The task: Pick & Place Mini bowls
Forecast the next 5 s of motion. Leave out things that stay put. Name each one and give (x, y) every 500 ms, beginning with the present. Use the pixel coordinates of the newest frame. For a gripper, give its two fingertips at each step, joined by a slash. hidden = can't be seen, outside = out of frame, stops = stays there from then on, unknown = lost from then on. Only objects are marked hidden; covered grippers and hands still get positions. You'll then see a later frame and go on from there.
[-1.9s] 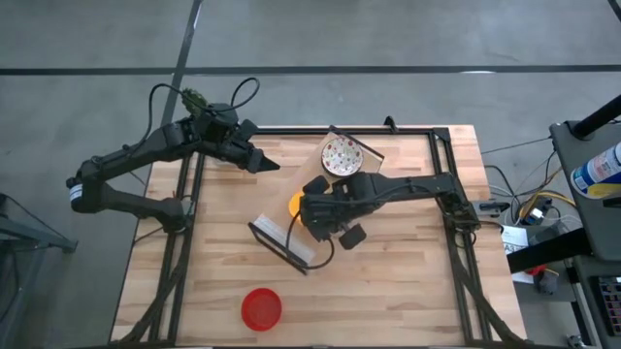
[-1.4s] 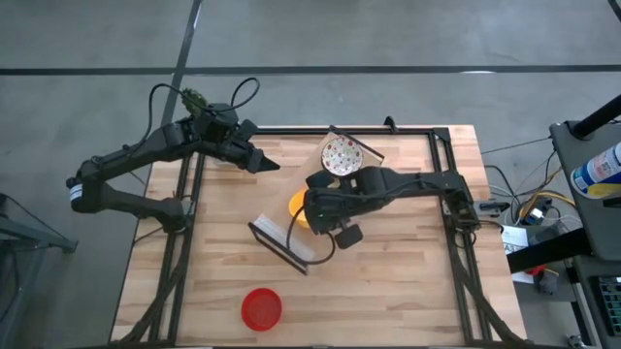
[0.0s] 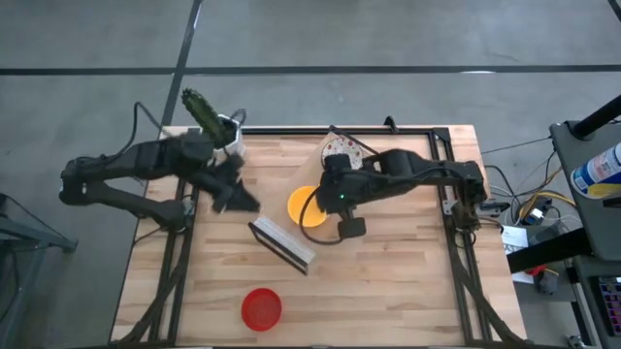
red mini bowl: (261, 309) (261, 309) (261, 309) (261, 309) (261, 309) (263, 308) (271, 299) (283, 255) (300, 197) (308, 192) (308, 197)
robot's left gripper: (259, 202)/(260, 208) (240, 266)/(244, 275) (245, 287)/(252, 297) (242, 285)/(251, 296) (247, 289)/(255, 299) (251, 289)/(254, 293) (260, 295)/(260, 295) (271, 258)/(271, 258) (284, 184)/(284, 184) (287, 190)/(287, 190) (291, 191)/(291, 191)
robot's right gripper: (325, 202)/(325, 202) (340, 188)/(340, 188) (345, 187)/(345, 187) (347, 189)/(347, 189) (349, 189)/(349, 189) (348, 188)/(348, 188) (349, 187)/(349, 187) (365, 158)/(365, 158) (367, 156)/(367, 156) (375, 153)/(375, 153) (378, 157)/(378, 157)

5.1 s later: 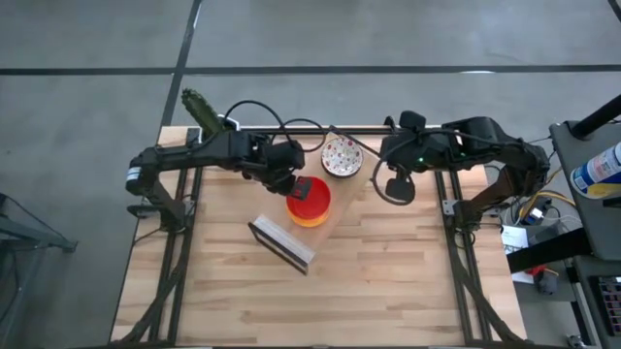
robot's left gripper: (291, 191)/(291, 191) (291, 192)/(293, 193) (294, 184)/(300, 186) (295, 189)/(300, 192) (295, 189)/(300, 191) (292, 203)/(297, 205) (298, 201)/(302, 204) (305, 174)/(305, 174) (280, 174)/(280, 174) (268, 185)/(268, 185) (251, 203)/(251, 203)
robot's right gripper: (379, 157)/(379, 157) (378, 154)/(378, 154) (377, 153)/(377, 153) (377, 153)/(377, 153) (377, 153)/(377, 153) (375, 153)/(375, 153) (374, 153)/(374, 153) (351, 170)/(351, 170) (363, 170)/(363, 170) (360, 172)/(360, 172) (364, 182)/(364, 182)

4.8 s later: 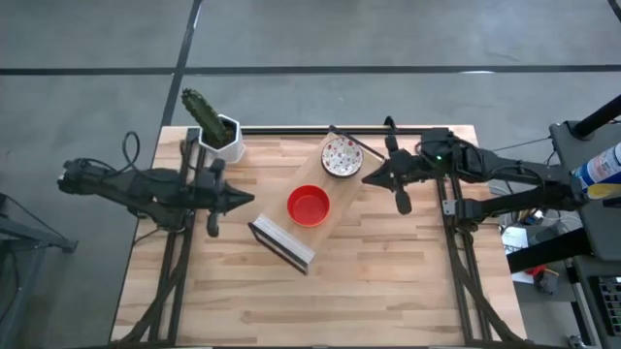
robot's left gripper: (253, 197)/(253, 197) (250, 211)/(250, 211) (246, 215)/(246, 215) (238, 216)/(238, 216) (237, 219)/(237, 219) stops
robot's right gripper: (361, 182)/(361, 182) (373, 189)/(373, 189) (393, 200)/(393, 200) (399, 206)/(399, 206) (393, 204)/(393, 204) (391, 197)/(391, 197) stops

